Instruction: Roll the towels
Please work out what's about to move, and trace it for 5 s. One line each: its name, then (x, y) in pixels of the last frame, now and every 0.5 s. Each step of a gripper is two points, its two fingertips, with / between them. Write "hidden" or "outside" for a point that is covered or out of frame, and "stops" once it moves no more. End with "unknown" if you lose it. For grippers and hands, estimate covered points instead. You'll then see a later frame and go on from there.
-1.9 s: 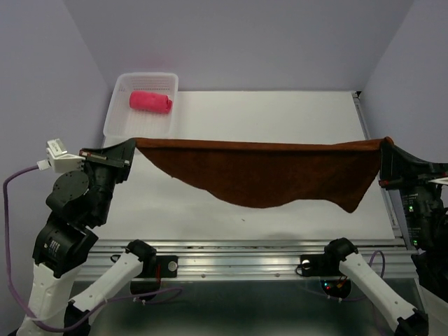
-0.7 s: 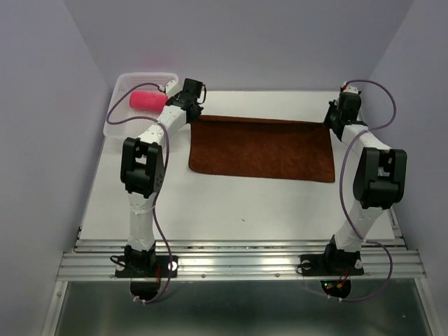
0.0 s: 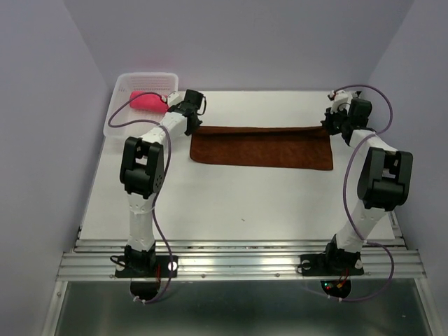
robot's left gripper: (190, 129)/(190, 129) (189, 135)/(189, 135) (189, 138)/(189, 138) (188, 145)/(188, 145) (186, 155)/(189, 153) (180, 154)/(191, 146) (197, 140)/(210, 133) (199, 148)/(212, 142) (196, 153)/(209, 147) stops
robot's right gripper: (324, 124)/(324, 124) (319, 133)/(319, 133) (325, 140)/(325, 140) (323, 149)/(323, 149) (320, 162)/(331, 159) (341, 148)/(366, 150) (328, 138)/(342, 144) (322, 152)/(331, 155) (325, 155)/(329, 156) (331, 152)/(331, 152) (334, 147)/(338, 148)

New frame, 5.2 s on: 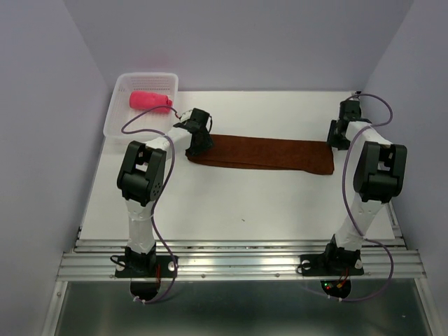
brown towel: (260, 153) (260, 153) (260, 153) (261, 154) (260, 154) (260, 155) (271, 155) (281, 153) (270, 154) (257, 153) (249, 153)
robot's left gripper: (196, 154)/(208, 148) (196, 154)/(208, 148) (196, 154)/(208, 148) (197, 154)/(210, 148) (192, 152)/(211, 143) (187, 154)/(206, 145) (185, 155)/(205, 146) (198, 158)/(210, 152) (208, 155)/(212, 153) stops
robot's right gripper: (332, 148)/(340, 149) (329, 159)/(336, 161) (333, 162)/(334, 162) (335, 162)/(338, 162) (327, 158)/(342, 163) (325, 160)/(334, 163) (339, 162)/(340, 162) (350, 146)/(351, 146) (316, 138)/(316, 138) (268, 131)/(268, 131) (237, 142)/(237, 142)

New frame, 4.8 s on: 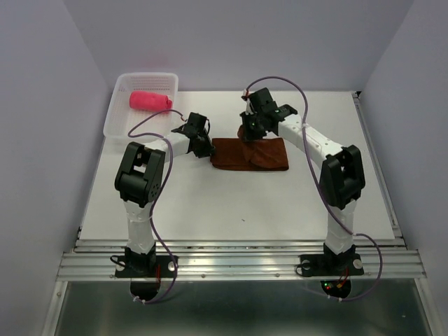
brown towel: (250, 153) (248, 153) (246, 153) (244, 154) (244, 154) (245, 154) (246, 155) (240, 163) (236, 167) stops
robot's left gripper: (210, 154)/(214, 153) (211, 154)/(215, 153) (211, 154)/(214, 153) (208, 157)/(212, 155) (196, 157)/(203, 153) (217, 148)/(237, 141) (217, 158)/(235, 151) (228, 144)/(246, 141) (226, 143)/(245, 141) (201, 147)/(222, 141) (197, 196)/(216, 184)
robot's right gripper: (243, 140)/(244, 140) (232, 142)/(232, 142) (223, 145)/(223, 145) (213, 149)/(221, 149) (209, 144)/(228, 143) (253, 127)/(272, 131) (255, 143)/(274, 146) (238, 184)/(257, 188) (226, 184)/(246, 180) (236, 173)/(247, 150) (235, 191)/(231, 165)

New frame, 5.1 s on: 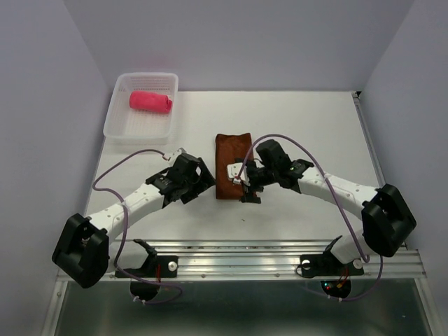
brown towel: (235, 167) (235, 167) (235, 168) (232, 165) (233, 164) (233, 164) (233, 164) (233, 164) (234, 164) (231, 169) (228, 172)
robot's left gripper: (197, 194)/(216, 182) (196, 193)/(214, 180) (194, 193)/(213, 180) (196, 193)/(215, 182) (199, 188)/(218, 178) (200, 186)/(220, 178) (200, 185)/(219, 178) (208, 180)/(220, 175) (220, 178)/(220, 178) (217, 183)/(217, 183) (214, 189)/(214, 189)
robot's right gripper: (237, 200)/(234, 175) (236, 205)/(234, 190) (235, 198)/(235, 197) (230, 191)/(230, 190) (230, 181)/(230, 180) (233, 180)/(233, 179) (233, 180)/(233, 180) (233, 180)/(233, 179) (233, 176)/(233, 166) (238, 186)/(235, 167) (244, 200)/(239, 182)

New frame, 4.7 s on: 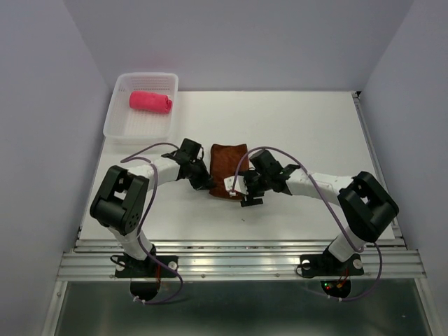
robot's left gripper: (215, 187)/(215, 187) (213, 190)/(213, 190) (211, 192)/(211, 192) (212, 194)/(212, 194) (199, 191)/(212, 179) (191, 181)/(207, 169) (197, 185)/(212, 177) (198, 186)/(214, 178) (211, 175)/(213, 174) (209, 176)/(210, 176) (211, 180)/(212, 179)
robot's right gripper: (243, 201)/(239, 183) (242, 200)/(237, 183) (238, 207)/(232, 190) (233, 199)/(233, 199) (229, 195)/(229, 194) (231, 194)/(230, 193) (230, 189)/(230, 189) (230, 186)/(230, 186) (230, 186)/(231, 185) (233, 176)/(232, 158) (223, 170)/(229, 151)

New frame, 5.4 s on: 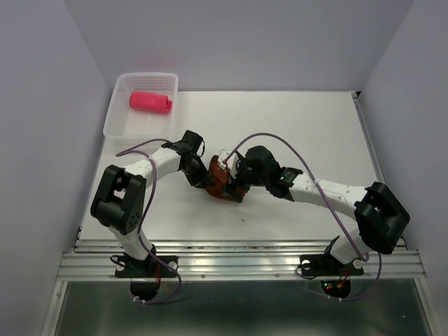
robot's left gripper: (210, 187)/(211, 187) (208, 188)/(209, 187) (208, 188)/(210, 187) (196, 179)/(213, 167) (198, 183)/(215, 171) (205, 182)/(221, 171) (210, 182)/(223, 174) (214, 176)/(221, 173) (215, 179)/(221, 175) stops
robot's right gripper: (222, 194)/(229, 171) (223, 207)/(230, 184) (228, 196)/(229, 193) (229, 189)/(231, 187) (227, 190)/(228, 189) (229, 189)/(231, 189) (232, 187)/(234, 187) (229, 178)/(239, 168) (225, 197)/(236, 180) (232, 199)/(240, 187) (237, 188)/(237, 188)

